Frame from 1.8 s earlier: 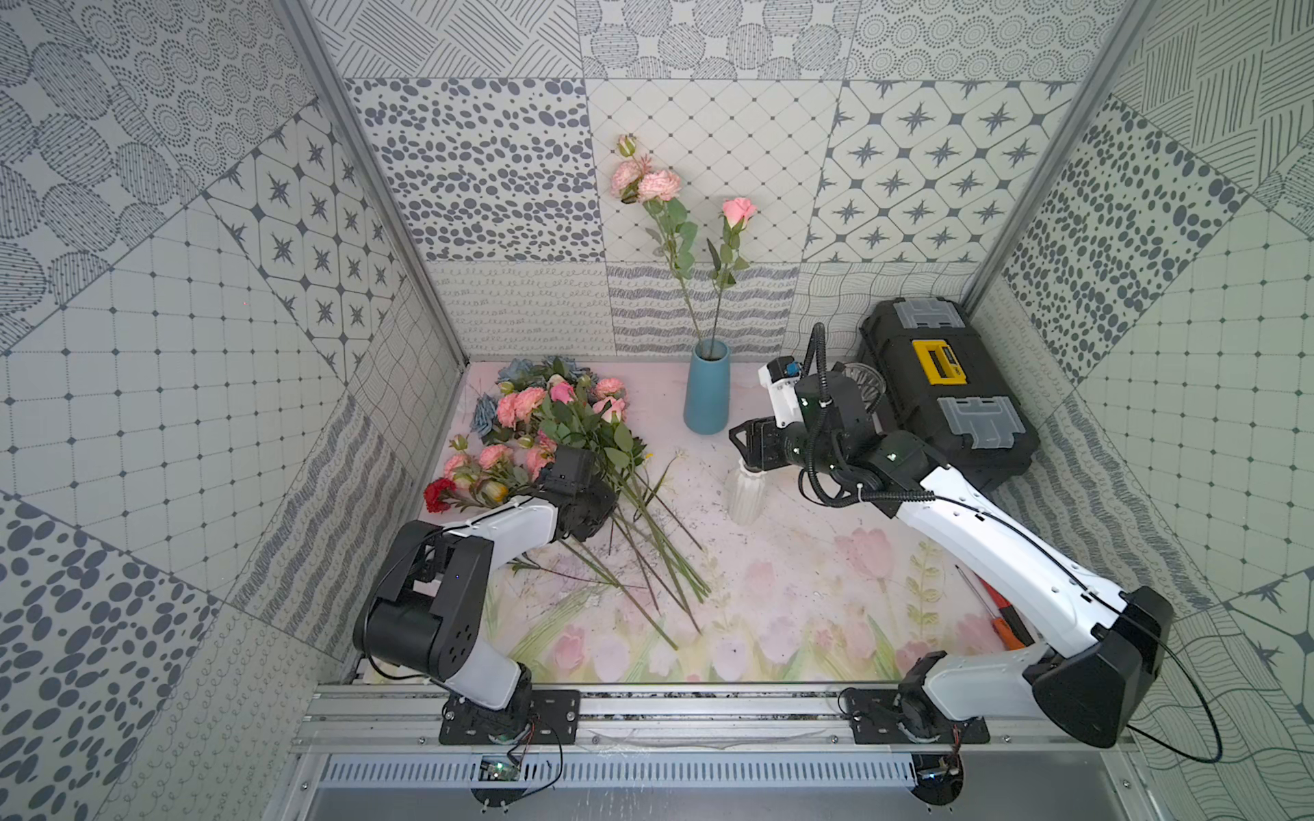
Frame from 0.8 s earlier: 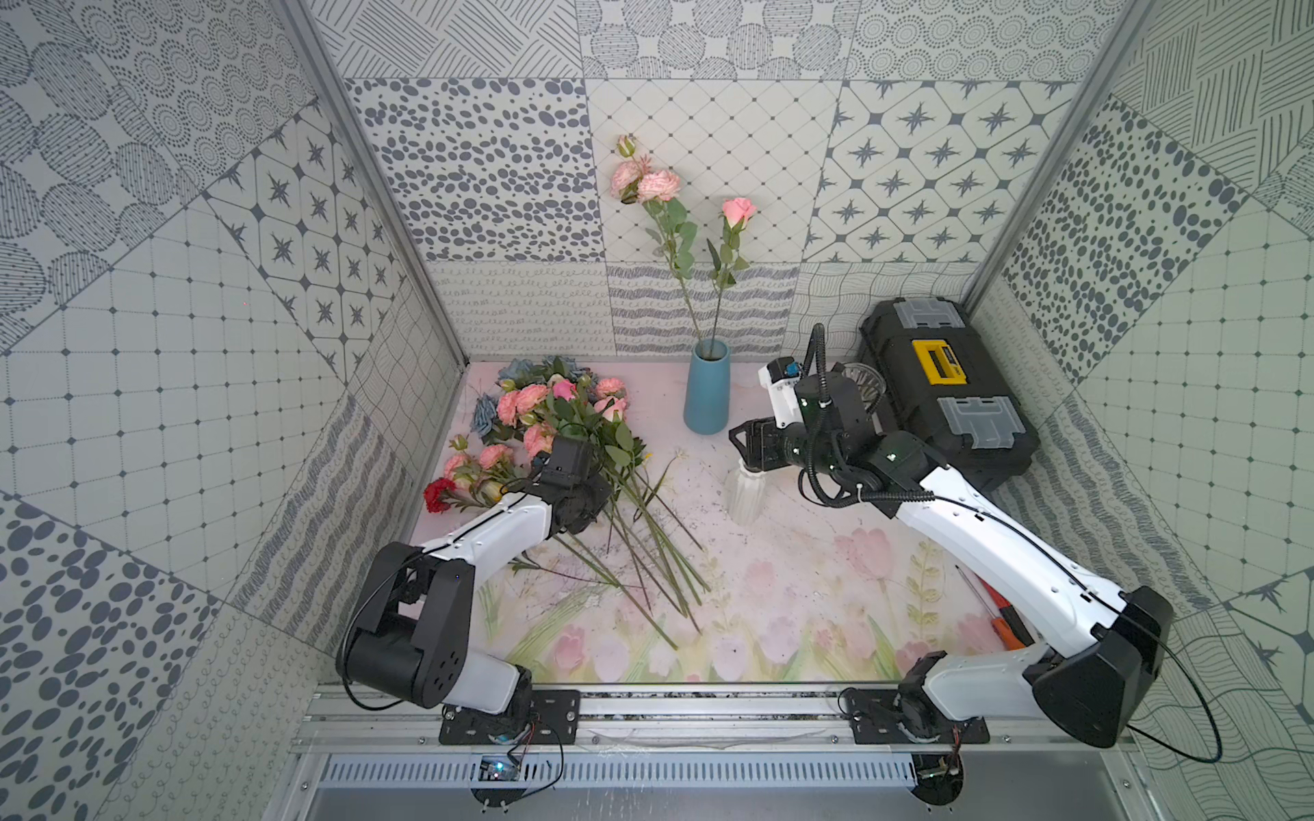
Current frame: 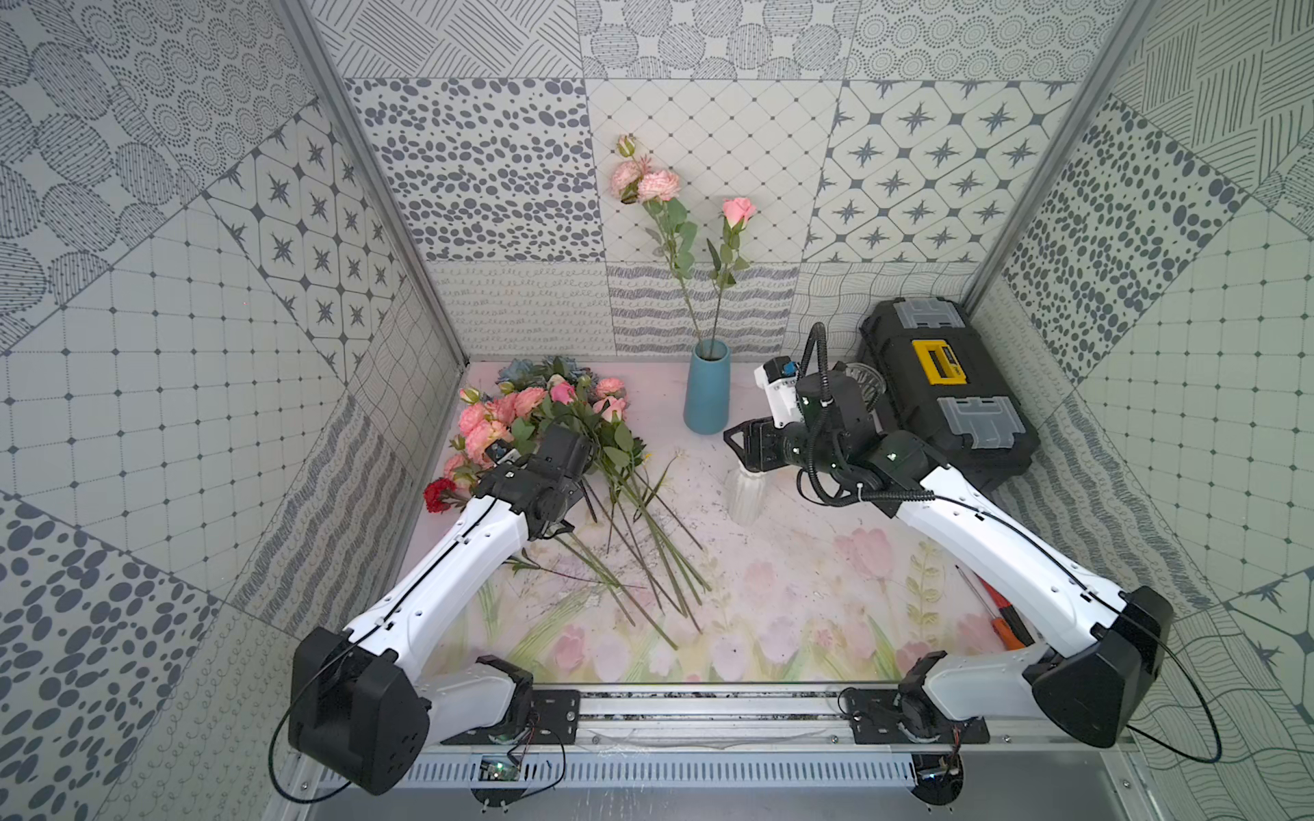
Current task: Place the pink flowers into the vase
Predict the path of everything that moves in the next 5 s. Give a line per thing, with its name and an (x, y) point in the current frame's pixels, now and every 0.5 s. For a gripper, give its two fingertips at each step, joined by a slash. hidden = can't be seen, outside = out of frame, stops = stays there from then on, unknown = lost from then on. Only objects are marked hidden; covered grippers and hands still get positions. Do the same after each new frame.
pink multi-bloom peony stem: (528, 464) (543, 416) (599, 367) (635, 351) (641, 347) (650, 345) (660, 347) (664, 350) (667, 337) (702, 288) (759, 229)
robot's left gripper: (543, 502)/(544, 501) (555, 455)/(556, 454) (624, 404)/(625, 404) (656, 405)/(657, 405) (659, 406)/(660, 406) (641, 405)/(663, 401) (578, 434)/(610, 429) (549, 463)/(581, 458) (539, 463)/(571, 459) stops
robot's right gripper: (725, 436)/(752, 430) (696, 449)/(715, 440) (661, 454)/(671, 446) (649, 438)/(657, 433) (647, 434)/(648, 434) (652, 429)/(654, 428) (667, 428)/(669, 427) (665, 432)/(667, 431) (663, 412)/(665, 411) (679, 378)/(681, 377) (730, 306)/(733, 306)

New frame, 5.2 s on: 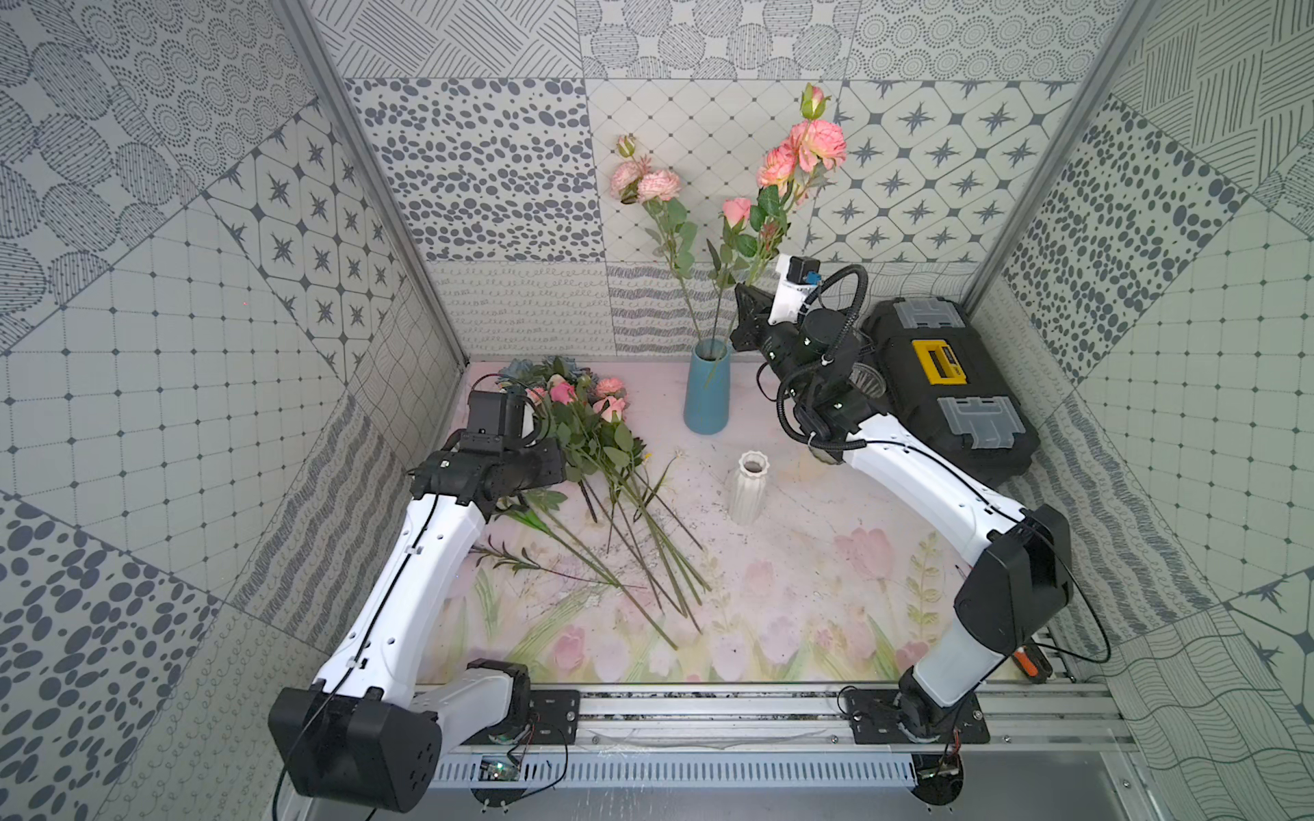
pink multi-bloom peony stem: (782, 205) (790, 185) (781, 197) (761, 231) (745, 260) (744, 270) (743, 279) stops
robot's right gripper: (738, 286)/(741, 286) (756, 243)/(759, 243) (739, 268)/(742, 268) (732, 296)/(735, 296) (726, 314)/(729, 314) (721, 326)/(728, 326) (721, 327)/(728, 328) (722, 327)/(728, 328) (721, 327)/(728, 328) (712, 331)/(728, 331) (705, 332)/(730, 333)

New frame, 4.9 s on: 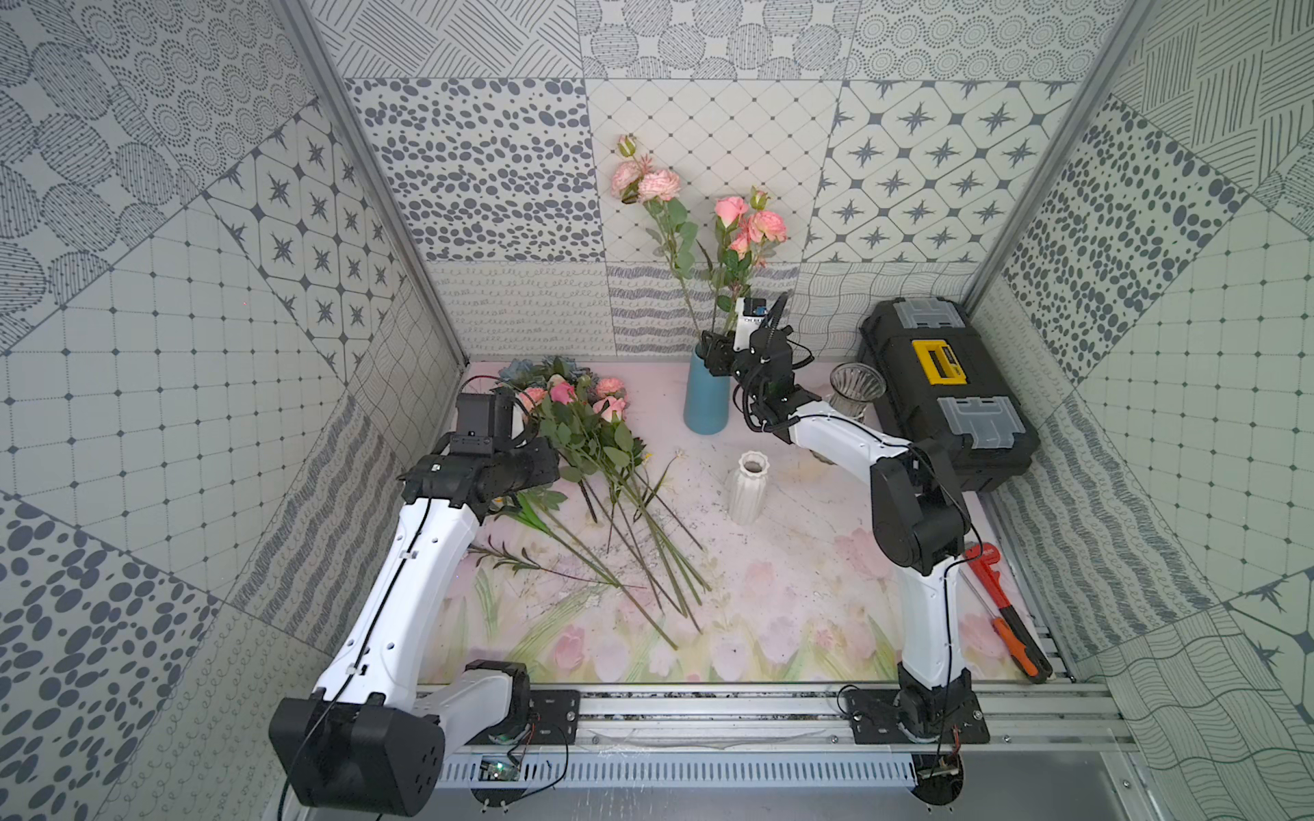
deep pink rosebud stem: (593, 456) (593, 456) (593, 456) (593, 456) (593, 456) (593, 456) (600, 451) (585, 418) (505, 460) (480, 516) (519, 511)
robot's left gripper: (526, 465)/(556, 457) (526, 465)/(556, 457) (522, 465)/(553, 456) (550, 465)/(573, 460) (587, 504)/(601, 501) (611, 509)/(625, 505) (622, 506)/(623, 505) (617, 474)/(617, 474) (549, 500)/(549, 500) (529, 561)/(530, 561) (546, 540)/(546, 540)
robot's right gripper: (705, 332)/(729, 332) (714, 339)/(743, 341) (730, 343)/(762, 344) (722, 390)/(753, 386) (733, 428)/(765, 424) stops

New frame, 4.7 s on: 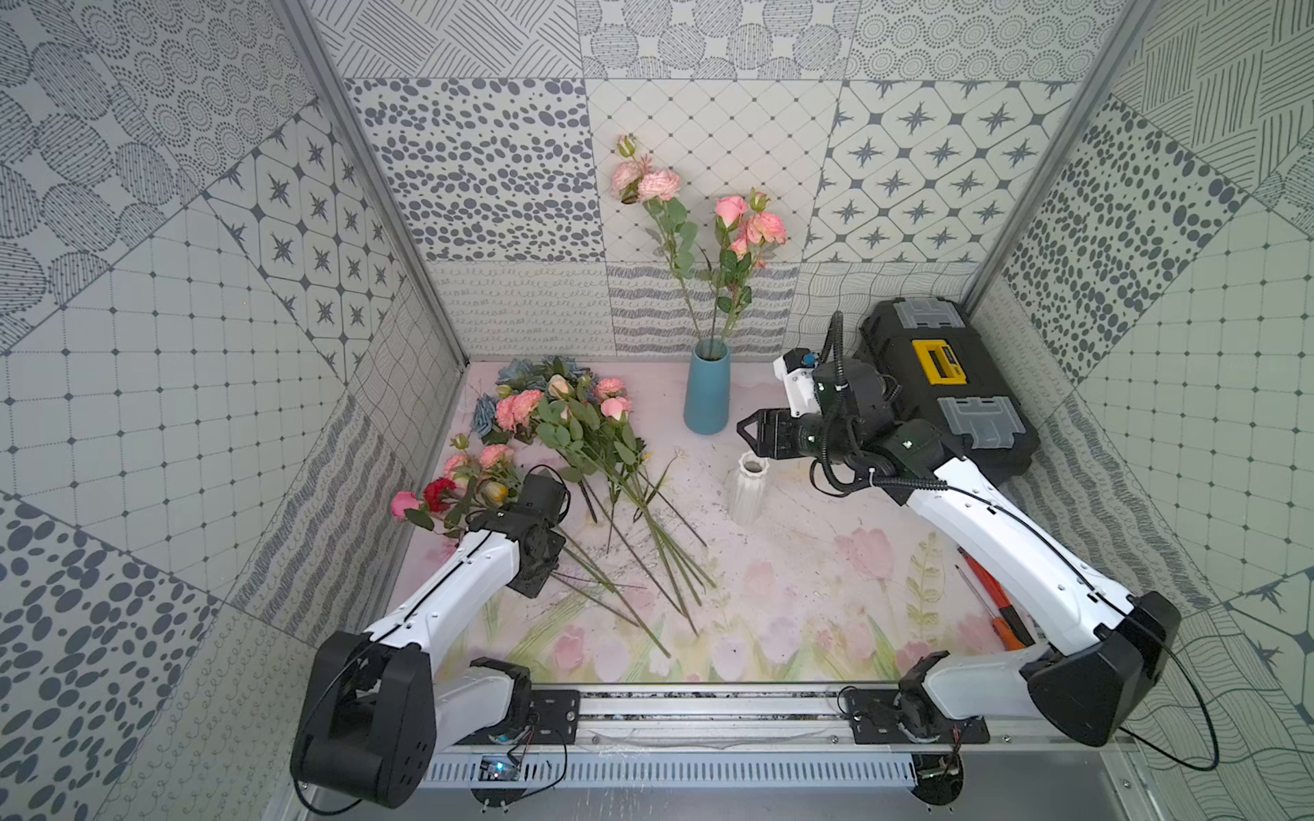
deep pink rosebud stem: (476, 538) (548, 494) (620, 449) (666, 430) (669, 441) stops
salmon pink peony stem: (563, 456) (563, 456) (563, 456) (563, 456) (563, 456) (563, 456) (563, 456) (563, 456) (562, 454) (554, 449) (533, 452)
robot's left gripper: (537, 569)/(538, 568) (565, 499)/(566, 498) (661, 456)/(662, 455) (687, 464)/(700, 458) (630, 448)/(647, 436) (583, 486)/(599, 471) (597, 484)/(604, 476) (599, 477)/(606, 468) (604, 482)/(610, 475) (597, 463)/(598, 462) (564, 483)/(565, 482)
robot's right gripper: (739, 427)/(769, 425) (740, 430)/(770, 428) (752, 425)/(783, 424) (758, 422)/(788, 421) (754, 425)/(784, 425) (752, 428)/(781, 427) (751, 428)/(780, 427) (750, 429)/(780, 428) (750, 429)/(779, 429) (749, 430)/(778, 429) (700, 448)/(729, 439)

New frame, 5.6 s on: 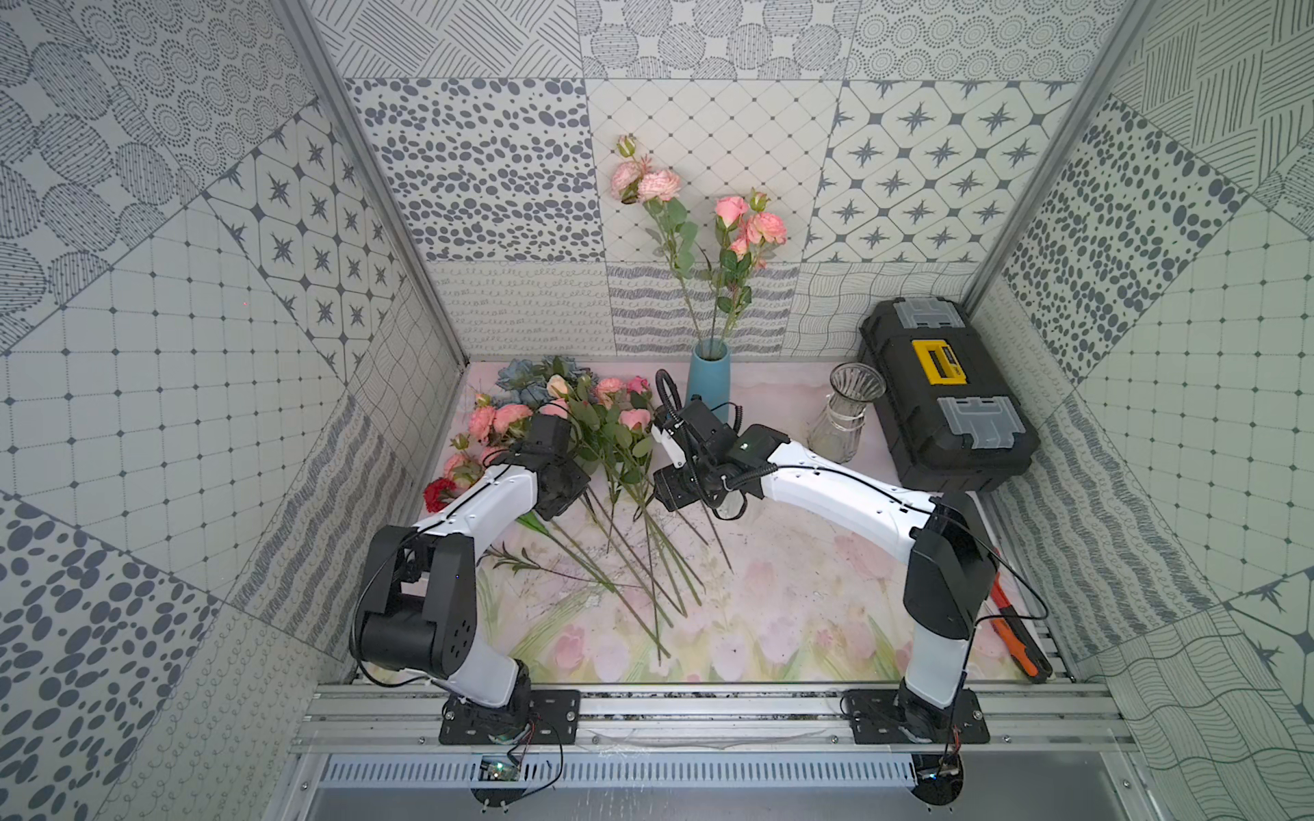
robot's left gripper: (567, 498)/(576, 489) (551, 477)/(572, 456) (506, 464)/(530, 443) (504, 478)/(524, 460) stops
robot's right gripper: (657, 492)/(683, 481) (643, 495)/(658, 489) (629, 488)/(640, 485) (633, 483)/(645, 480) (630, 480)/(641, 477) (633, 490)/(647, 487) (641, 488)/(647, 487) (640, 491)/(648, 490) (636, 488)/(644, 487) (637, 494)/(646, 492) (639, 498)/(649, 497)

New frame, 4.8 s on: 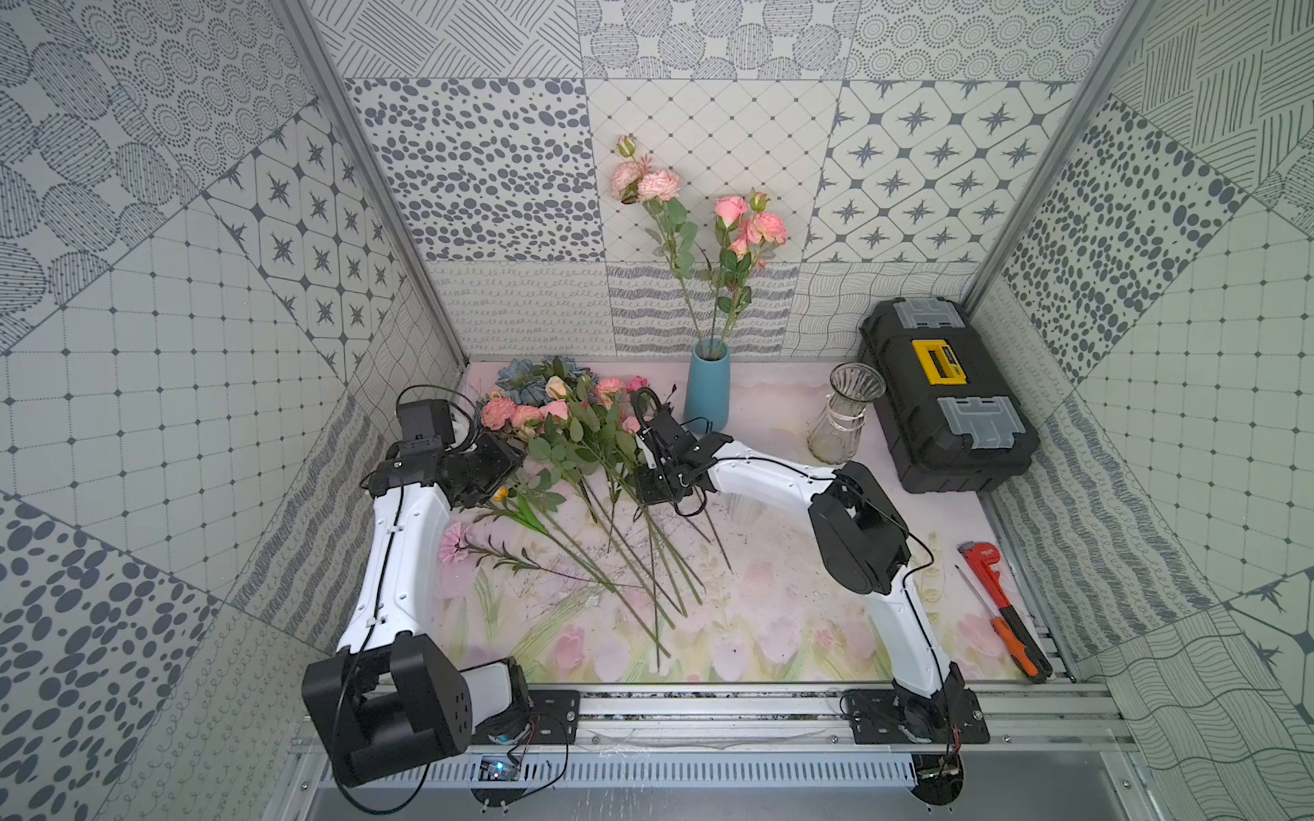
light pink single rose: (645, 480) (645, 482) (641, 463) (633, 425) (646, 387) (758, 309) (869, 230) (906, 216) (894, 243) (883, 288) (889, 314)
robot's right gripper: (637, 495)/(647, 493) (642, 500)/(647, 499) (643, 481)/(645, 480) (640, 450)/(642, 450) (647, 418)/(649, 417) (730, 362)/(732, 361) (874, 281)/(878, 281) (917, 220)/(920, 221) (900, 246)/(903, 246) (879, 312)/(882, 313) (878, 327)/(899, 333)

